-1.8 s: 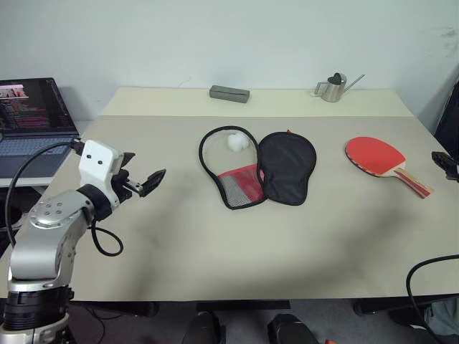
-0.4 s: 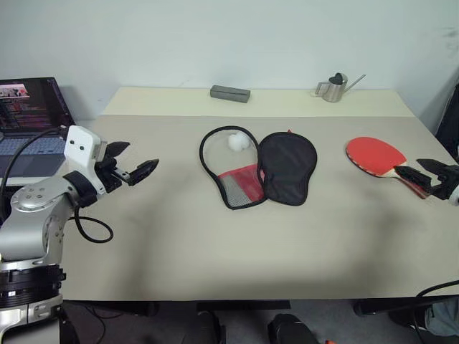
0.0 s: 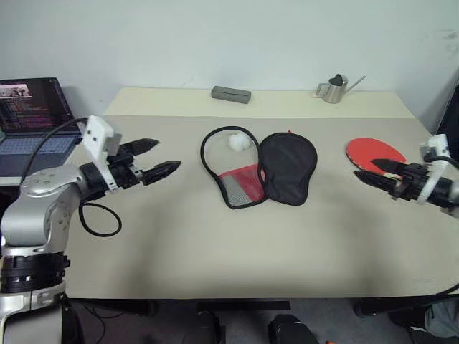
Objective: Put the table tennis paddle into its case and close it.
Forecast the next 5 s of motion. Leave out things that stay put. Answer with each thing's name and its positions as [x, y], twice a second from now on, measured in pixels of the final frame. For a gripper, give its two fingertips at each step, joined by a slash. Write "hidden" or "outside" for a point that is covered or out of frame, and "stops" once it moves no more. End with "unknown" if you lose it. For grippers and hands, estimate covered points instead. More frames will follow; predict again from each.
red table tennis paddle: [382, 161] [382, 161] [382, 161] [382, 161] [383, 162] [385, 163] [387, 163] [390, 165] stops
black and red paddle case: [259, 167] [259, 167] [259, 167] [259, 167] [260, 167] [265, 167] [278, 184] [287, 196] [290, 204] [290, 208] [291, 210]
white plush duck keychain: [239, 142] [239, 142] [239, 142] [239, 142] [240, 142] [243, 140] [249, 144] [257, 150] [261, 155] [262, 157] [264, 159]
left gripper: [159, 142]/[181, 162] [187, 145]/[202, 170] [204, 149]/[214, 176] [203, 152]/[212, 180] [203, 160]/[212, 189] [210, 172]/[216, 203] [221, 175]/[226, 208] [227, 181]/[229, 216] [231, 187]/[232, 222] [234, 190]/[233, 226] [235, 191]/[234, 228]
right gripper: [354, 172]/[371, 161] [319, 178]/[334, 168] [297, 182]/[313, 173] [291, 183]/[310, 175] [290, 185]/[305, 179] [302, 186]/[307, 183] [318, 206]/[322, 204] [328, 219]/[332, 217] [330, 229]/[334, 227] [330, 234]/[334, 231] [338, 237]/[343, 234]

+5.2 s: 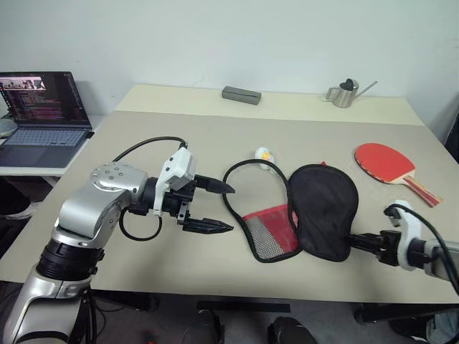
red table tennis paddle: [392, 169] [384, 165] [383, 163] [383, 163] [383, 163] [379, 163] [379, 163] [379, 161] [379, 161] [374, 163] [374, 163]
black and red paddle case: [292, 211] [285, 209] [284, 209] [283, 209] [283, 209] [280, 209] stops
white plush duck keychain: [265, 159] [257, 158] [256, 158] [256, 158] [256, 158] [253, 158] stops
left gripper: [235, 191]/[234, 228] [235, 185]/[235, 221] [236, 180]/[236, 215] [238, 178]/[238, 214] [236, 182]/[234, 219] [234, 182]/[233, 219] [235, 180]/[235, 216] [235, 180]/[235, 216] [224, 180]/[227, 214] stops
right gripper: [343, 239]/[349, 236] [354, 204]/[374, 199] [376, 177]/[401, 170] [389, 179]/[411, 174] [395, 189]/[416, 183] [384, 205]/[408, 201] [382, 199]/[402, 199] [393, 183]/[415, 181] [410, 170]/[438, 169] [412, 173]/[440, 173] [394, 181]/[420, 180]

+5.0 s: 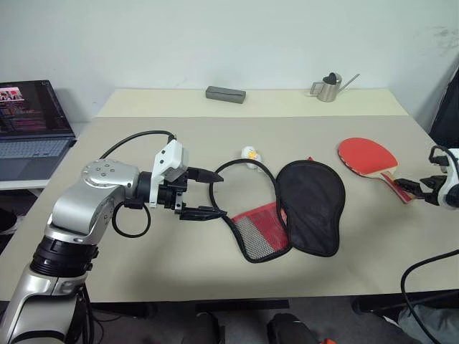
red table tennis paddle: [374, 163] [374, 163] [370, 163] [367, 162] [362, 160] [362, 159] [356, 161] [350, 163] [348, 165] stops
white plush duck keychain: [251, 158] [251, 158] [250, 158] [247, 158] [243, 158] [242, 158] [245, 157] [248, 157] [250, 157] stops
left gripper: [224, 179]/[227, 213] [224, 179]/[227, 213] [225, 179]/[228, 213] [225, 179]/[228, 213] [226, 178]/[230, 212] [226, 176]/[231, 209] [222, 170]/[229, 201] [219, 164]/[228, 194] [217, 161]/[226, 191] stops
right gripper: [394, 181]/[420, 180] [379, 190]/[403, 187] [378, 188]/[397, 184] [377, 188]/[390, 185] [369, 184]/[384, 180] [367, 183]/[380, 180] [364, 182]/[376, 179] [360, 180]/[372, 179] [354, 179]/[368, 178] [339, 185]/[363, 182] [344, 184]/[362, 181]

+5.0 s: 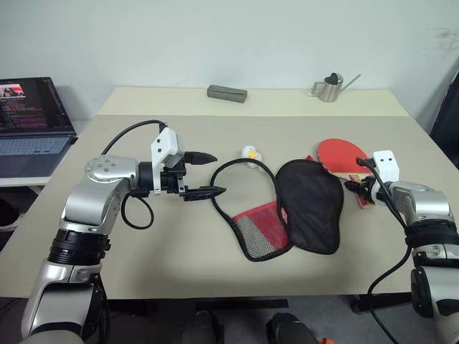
red table tennis paddle: [346, 164] [354, 164] [346, 165] [321, 168] [312, 183] [309, 190] [314, 194] [320, 196] stops
black and red paddle case: [279, 208] [282, 208] [281, 208] [279, 208] [278, 207] [280, 207] [284, 208] [289, 207] stops
white plush duck keychain: [252, 157] [256, 157] [255, 156] [253, 156] [252, 156] [253, 156] [258, 156] [263, 156] stops
left gripper: [217, 158]/[226, 189] [217, 158]/[226, 189] [216, 157]/[225, 187] [215, 154]/[224, 184] [218, 151]/[227, 182] [219, 150]/[227, 181] [219, 150]/[227, 181] [219, 151]/[228, 181] [219, 151]/[228, 181] [215, 152]/[224, 177] [208, 152]/[217, 171]
right gripper: [344, 184]/[362, 181] [356, 185]/[370, 182] [349, 187]/[362, 184] [327, 193]/[339, 189] [318, 208]/[329, 204] [313, 216]/[325, 213] [317, 223]/[330, 219] [319, 223]/[335, 220] [312, 210]/[338, 211] [306, 194]/[334, 192] [306, 189]/[328, 176]

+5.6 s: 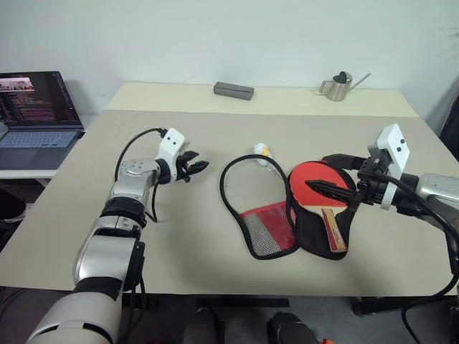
red table tennis paddle: [320, 196] [321, 197] [325, 198] [328, 199] [327, 198] [326, 198] [325, 197] [326, 198] [324, 197] [321, 195] [306, 197]
black and red paddle case: [289, 207] [290, 208] [295, 208] [308, 206] [324, 205] [326, 208] [325, 207] [326, 208] [324, 207] [321, 204] [305, 206]
white plush duck keychain: [263, 156] [264, 156] [264, 158] [264, 160] [263, 159] [262, 159] [261, 160] [263, 160] [261, 160] [257, 160] [252, 160]
left gripper: [199, 153]/[209, 163] [213, 160]/[218, 162] [231, 164]/[235, 166] [260, 168]/[263, 170] [299, 173]/[301, 177] [310, 172]/[313, 175] [264, 163]/[266, 165] [252, 172]/[254, 174] [244, 189]/[245, 192] [229, 202]/[231, 205] [220, 226]/[221, 229]
right gripper: [305, 182]/[322, 158] [304, 180]/[322, 156] [312, 182]/[332, 158] [332, 184]/[353, 161] [350, 184]/[373, 161] [351, 186]/[375, 167] [347, 201]/[369, 193] [346, 210]/[360, 212] [332, 214]/[343, 216] [336, 213]/[342, 211] [321, 214]/[327, 212]

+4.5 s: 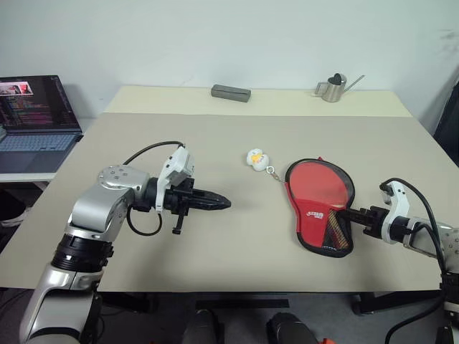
red table tennis paddle: [321, 195] [306, 197] [300, 210] [301, 219] stops
black and red paddle case: [321, 204] [305, 206] [299, 220] [299, 230] stops
white plush duck keychain: [257, 160] [252, 160] [256, 167] [258, 173] stops
left gripper: [229, 202]/[231, 205] [220, 226]/[221, 229] [218, 238]/[219, 241] [222, 242]/[222, 245] [224, 245]/[225, 248] [226, 232]/[227, 235] [223, 208]/[227, 215] [215, 182]/[226, 195] [211, 161]/[227, 179] [221, 159]/[239, 173] [229, 160]/[247, 173]
right gripper: [336, 213]/[342, 211] [321, 214]/[327, 212] [316, 230]/[321, 228] [316, 241]/[322, 239] [333, 243]/[341, 242] [330, 218]/[346, 209] [310, 204]/[328, 187] [291, 209]/[307, 189] [275, 212]/[290, 191] [273, 212]/[289, 193] [269, 209]/[285, 191]

